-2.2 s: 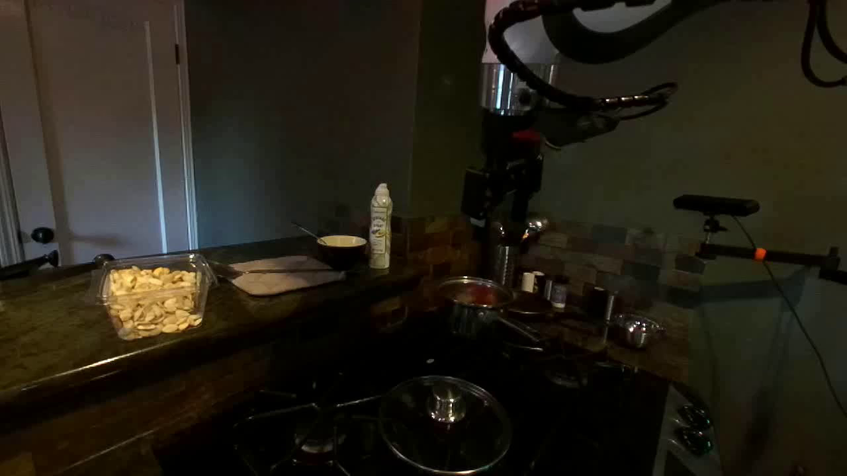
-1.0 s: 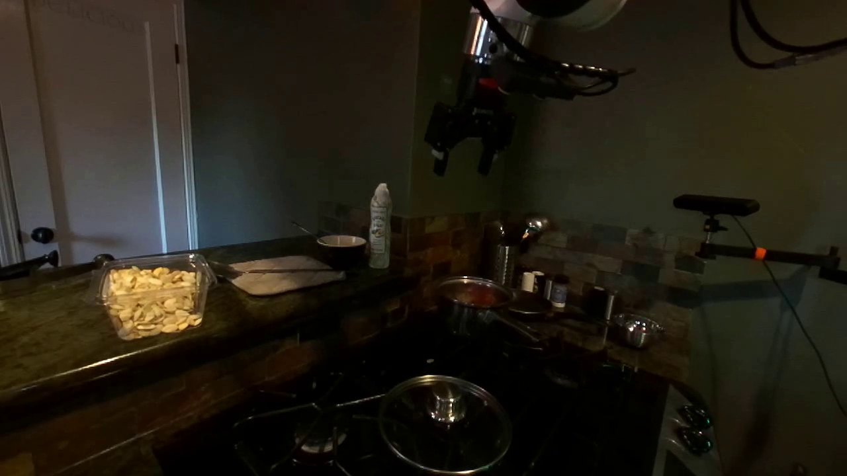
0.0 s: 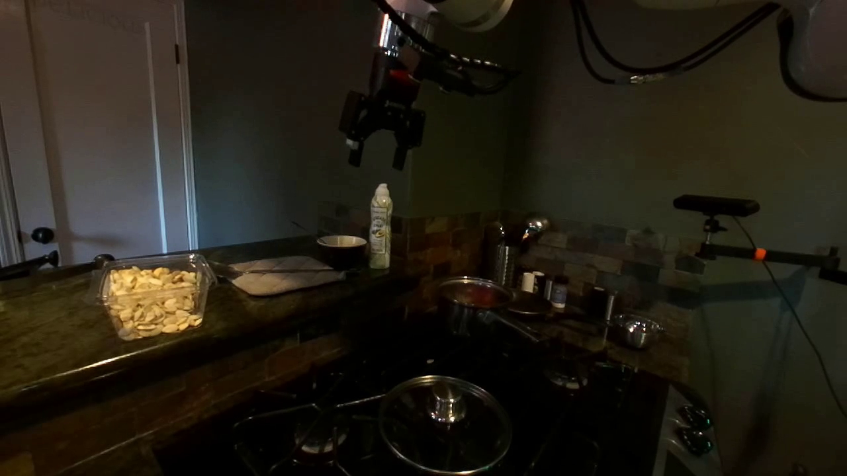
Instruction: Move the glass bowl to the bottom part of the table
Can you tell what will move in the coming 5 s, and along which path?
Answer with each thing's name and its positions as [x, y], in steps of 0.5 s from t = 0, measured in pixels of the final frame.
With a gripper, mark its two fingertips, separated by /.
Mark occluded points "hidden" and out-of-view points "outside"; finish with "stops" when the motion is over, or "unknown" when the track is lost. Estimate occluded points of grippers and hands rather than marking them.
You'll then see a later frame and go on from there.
clear container of pale food: [153, 296] [153, 296] [153, 296] [153, 296] [153, 296] [153, 296] [153, 289] [151, 276] [150, 263] [138, 245] [104, 216]
gripper: [397, 169]/[357, 167] [337, 205]/[279, 201] [272, 237]/[207, 230] [275, 230]/[214, 222] [255, 249]/[196, 245] [244, 278]/[191, 280] [223, 287]/[198, 288] [207, 289]/[203, 289] [195, 256]/[192, 255] [200, 245]/[197, 244] [169, 213]/[166, 211]

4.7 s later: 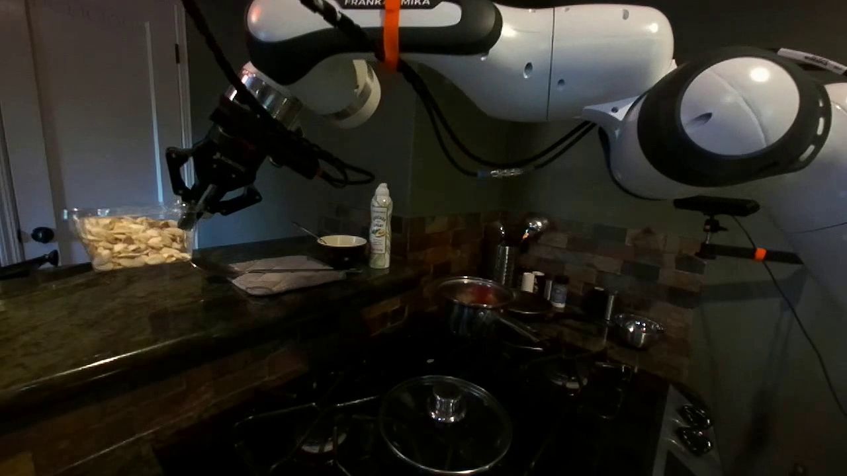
clear container of pale food: [131, 237] [95, 213] [136, 255] [197, 307] [192, 341] [183, 382] [169, 424] [171, 451] [173, 460] [153, 466] [126, 472]
gripper: [187, 230]/[184, 229] [160, 213]/[156, 211] [199, 249]/[195, 248] [262, 299]/[259, 298] [266, 307]/[262, 306] [252, 365]/[249, 365] [250, 436]/[246, 436] [250, 471]/[246, 472] outside outside outside

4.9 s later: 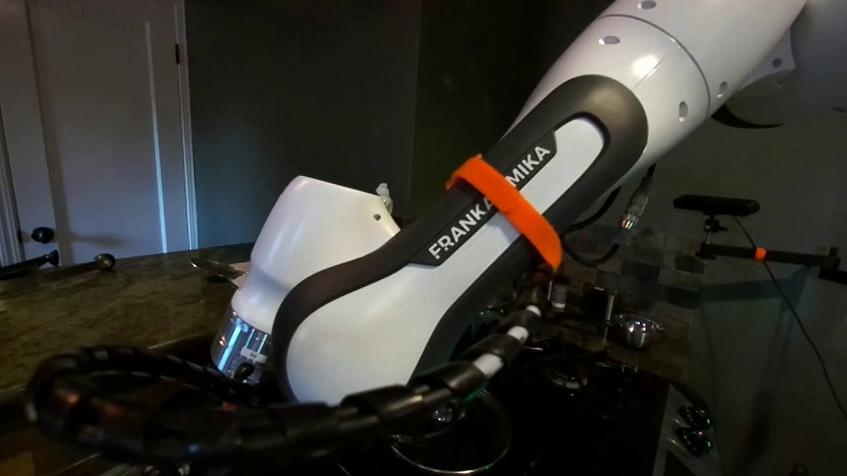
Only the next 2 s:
gripper: outside outside outside [226, 452]/outside unknown

